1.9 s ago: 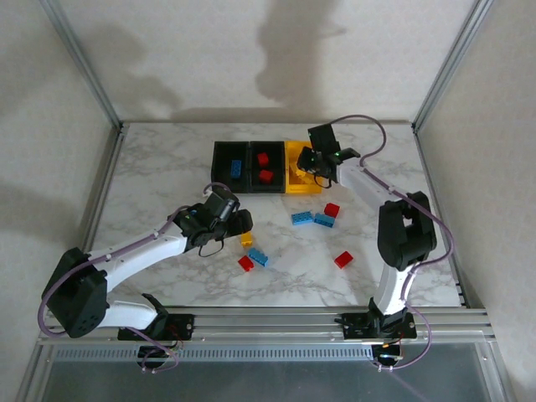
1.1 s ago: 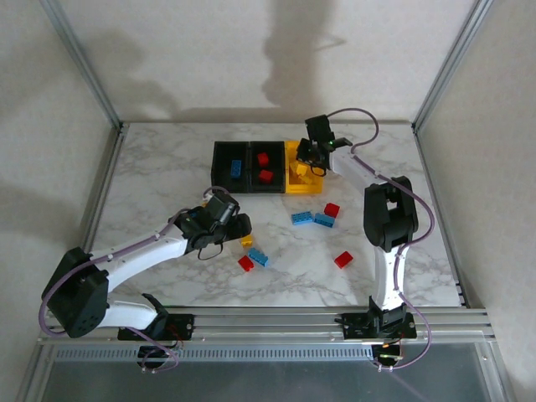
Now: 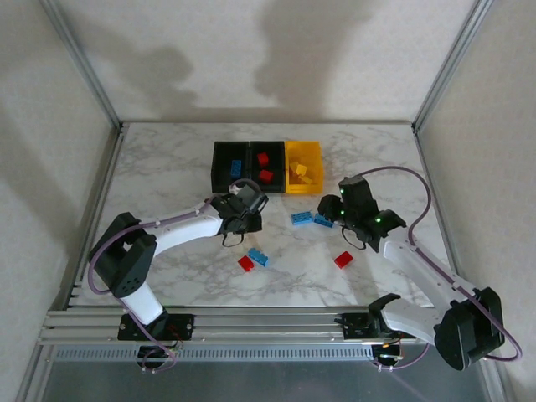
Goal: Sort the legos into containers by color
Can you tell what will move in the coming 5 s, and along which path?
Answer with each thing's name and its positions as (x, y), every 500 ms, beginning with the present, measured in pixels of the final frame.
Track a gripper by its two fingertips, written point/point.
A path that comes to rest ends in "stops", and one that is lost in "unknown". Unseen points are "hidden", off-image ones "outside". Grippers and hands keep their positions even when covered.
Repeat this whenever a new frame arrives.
robot's left gripper: (247, 223)/(255, 222) (266, 192)/(274, 192) (294, 170)/(302, 169) (305, 172)/(314, 171) (300, 167)/(318, 166) (243, 184)/(263, 181) (196, 222)/(220, 213) (197, 219)/(218, 211) (203, 214)/(215, 210) (205, 215)/(215, 211) (211, 196)/(222, 192)
robot's right gripper: (323, 205)/(332, 209) (325, 209)/(333, 213) (332, 226)/(339, 230) (335, 229)/(343, 234) (337, 230)/(346, 236) (328, 225)/(339, 231) (308, 229)/(320, 233) (310, 228)/(321, 232) (312, 224)/(323, 229) stops

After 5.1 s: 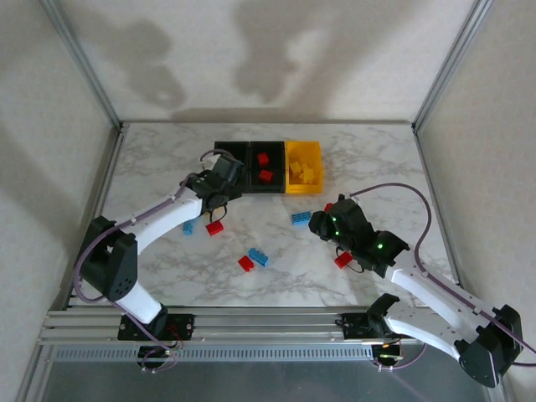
robot's left gripper: (220, 189)/(231, 186) (271, 170)/(282, 168) (296, 160)/(307, 158) (292, 160)/(310, 157) (279, 154)/(299, 151) (217, 195)/(239, 190) (205, 206)/(229, 200) (201, 214)/(225, 206) (203, 210)/(223, 204) (205, 209)/(221, 204) (210, 201)/(226, 197)
robot's right gripper: (315, 219)/(326, 224) (329, 216)/(340, 223) (331, 220)/(343, 226) (333, 222)/(345, 228) (331, 222)/(343, 228) (311, 218)/(326, 224) (306, 220)/(322, 225) (309, 219)/(324, 224) stops

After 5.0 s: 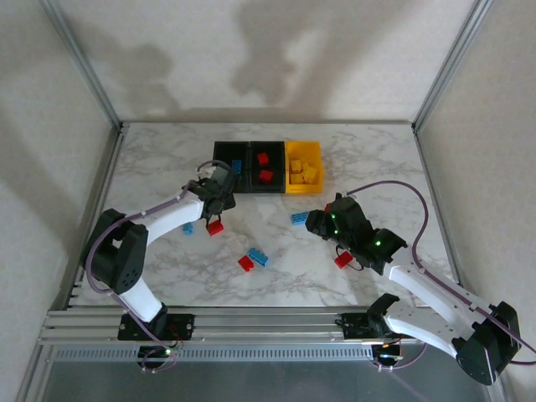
robot's left gripper: (209, 202)/(225, 197) (250, 179)/(266, 176) (286, 160)/(301, 158) (293, 162)/(310, 161) (291, 160)/(313, 158) (252, 166)/(275, 164) (179, 216)/(201, 207) (179, 217)/(201, 210) (186, 215)/(194, 212) (190, 189)/(198, 186) (221, 165)/(228, 163)
robot's right gripper: (311, 218)/(327, 224) (317, 214)/(332, 220) (324, 220)/(339, 227) (327, 224)/(341, 233) (326, 224)/(341, 233) (322, 216)/(338, 224) (310, 212)/(325, 219) stops

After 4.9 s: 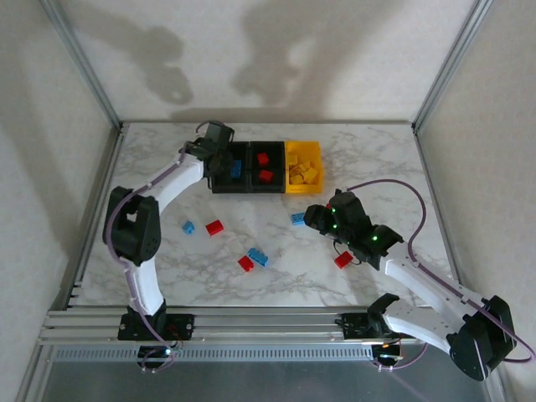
small blue lego brick: (188, 227) (188, 227) (188, 227) (188, 227) hidden hidden hidden hidden hidden (236, 162) (235, 162)
robot's left gripper: (216, 164)/(224, 161) (229, 164)/(242, 160) (207, 167)/(226, 161) (179, 225)/(204, 213) (179, 233)/(199, 219) (186, 229)/(195, 223) (193, 190)/(201, 185) (214, 162)/(221, 158) (227, 158)/(235, 154) (224, 157)/(240, 151) (226, 187)/(247, 185)

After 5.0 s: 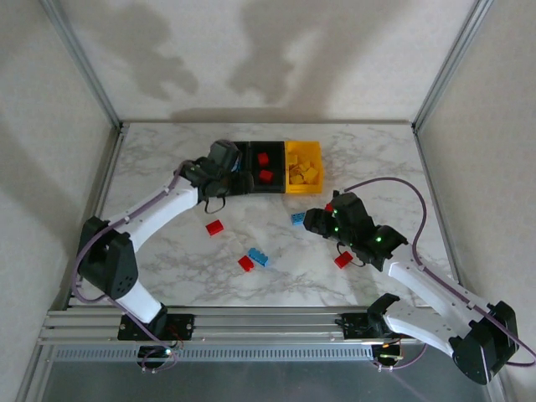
small blue lego brick: hidden (232, 170) (232, 170) (232, 170) (232, 170) (232, 170) (232, 170) (231, 177) (229, 182) hidden hidden
long blue lego brick: (258, 257) (258, 257) hidden hidden hidden hidden (231, 160) stops
robot's left gripper: (225, 186)/(247, 184) (241, 230)/(266, 238) (246, 245)/(271, 258) (254, 249)/(269, 258) (251, 220)/(268, 226) (233, 158)/(251, 157) (230, 154)/(246, 151) (224, 156)/(242, 152) (225, 154)/(245, 149) (238, 192)/(259, 191) (240, 217)/(262, 216)
robot's right gripper: (308, 217)/(325, 223) (307, 227)/(325, 231) (312, 230)/(330, 234) (313, 232)/(331, 237) (308, 229)/(325, 233) (292, 225)/(308, 228) (297, 222)/(313, 227) (298, 223)/(314, 228) (299, 221)/(317, 226) (317, 215)/(336, 222) (317, 215)/(340, 224)

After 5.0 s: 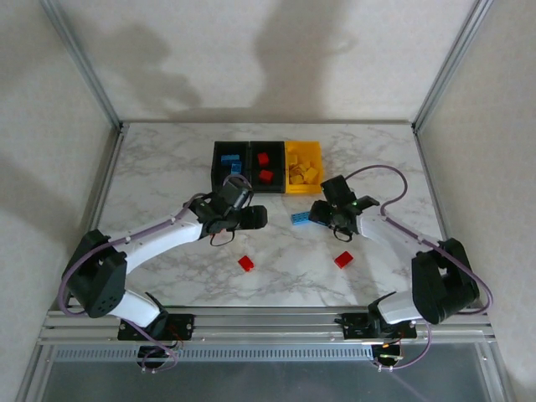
long blue lego brick: (324, 220) (323, 220) (323, 220) (309, 213) (276, 196) (243, 178) (223, 169) (224, 172) (225, 176) stops
robot's left gripper: (240, 217)/(262, 216) (240, 219)/(262, 218) (240, 220)/(261, 218) (238, 218)/(260, 216) (200, 202)/(219, 193) (186, 205)/(204, 194) (183, 209)/(201, 198) (182, 210)/(201, 199) (182, 210)/(201, 198) (199, 212)/(217, 202) (229, 223)/(248, 218)
robot's right gripper: (317, 215)/(339, 224) (315, 211)/(336, 219) (316, 212)/(334, 219) (317, 210)/(333, 216) (276, 170)/(293, 174) (230, 163)/(245, 166) (218, 161)/(233, 165) (220, 160)/(237, 164) (220, 158)/(239, 162) (244, 164)/(265, 167) (293, 205)/(314, 208)

